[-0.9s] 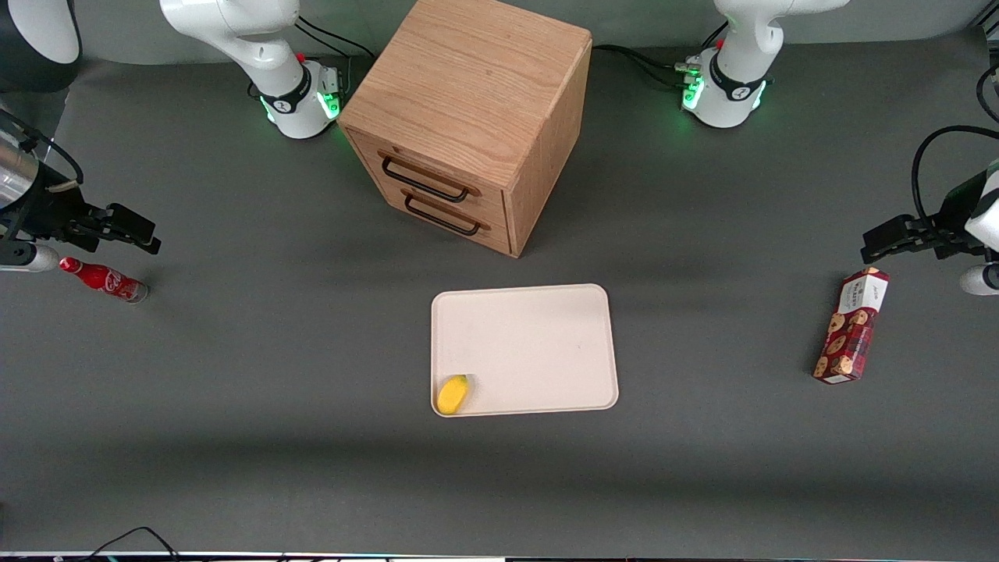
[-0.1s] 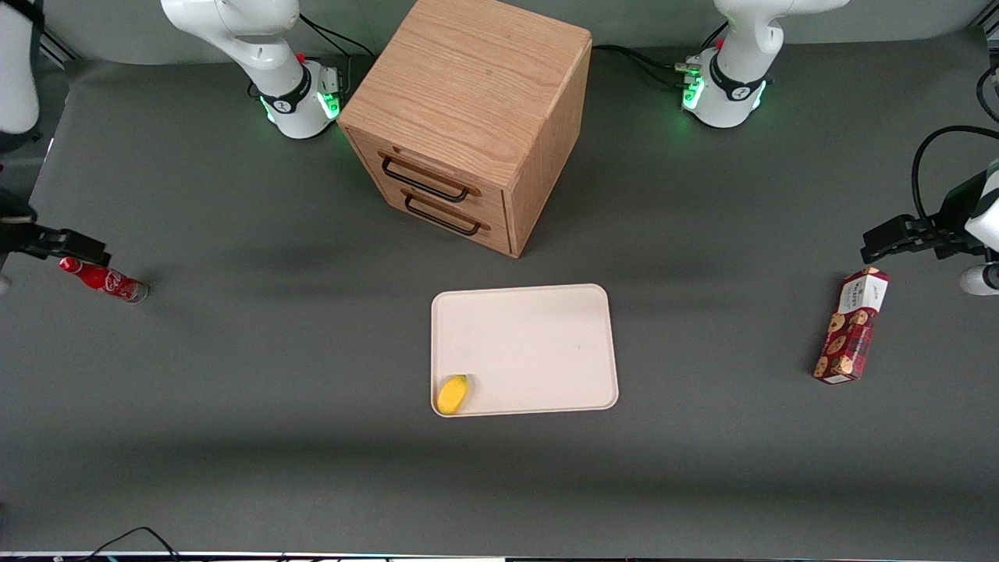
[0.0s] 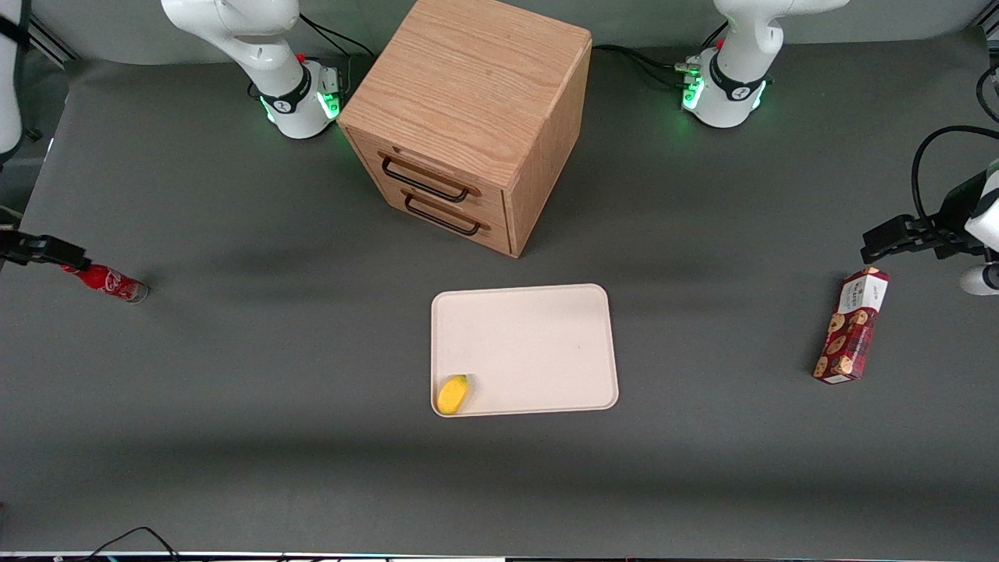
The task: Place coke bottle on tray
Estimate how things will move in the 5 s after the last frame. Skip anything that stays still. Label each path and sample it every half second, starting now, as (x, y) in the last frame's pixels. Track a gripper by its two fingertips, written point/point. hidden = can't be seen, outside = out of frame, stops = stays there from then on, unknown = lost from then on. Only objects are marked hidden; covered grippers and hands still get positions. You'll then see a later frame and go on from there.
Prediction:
red coke bottle: (106, 281) (106, 281) (106, 281) (106, 281) (106, 281) (87, 290) (60, 273) (189, 270) (370, 275) (401, 290) (426, 307)
gripper: (32, 258)/(88, 265) (19, 266)/(69, 268) (54, 273)/(97, 274) (60, 272)/(100, 273) (77, 275)/(93, 275) (61, 287)/(78, 287) outside/(12, 264) (162, 239)/(187, 243) (347, 254)/(368, 260) (424, 303)/(442, 309) (431, 318)/(448, 323)

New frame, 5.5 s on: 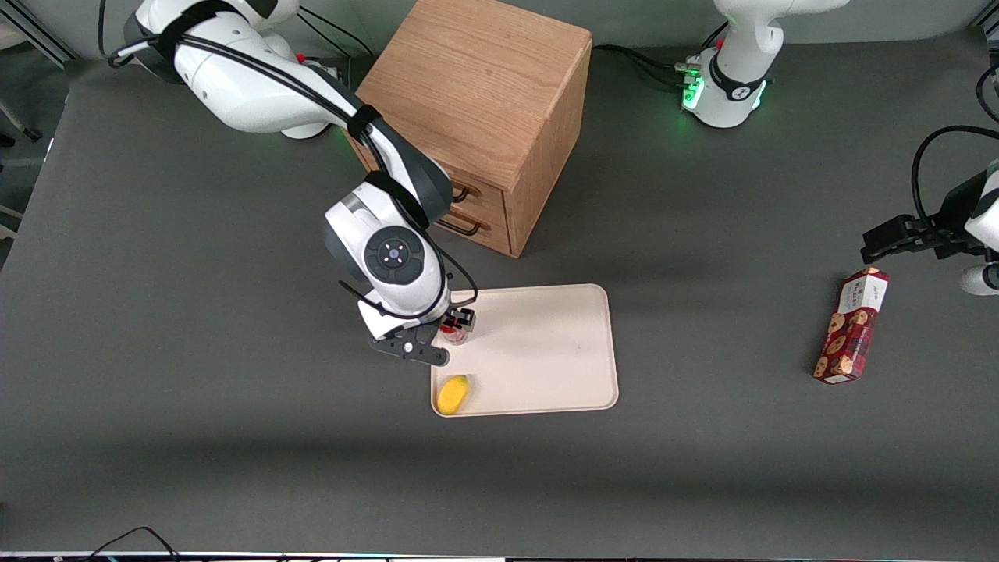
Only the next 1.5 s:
gripper: (421, 317)/(457, 326) (309, 320)/(362, 327) (150, 273)/(206, 283) (73, 253)/(132, 255)

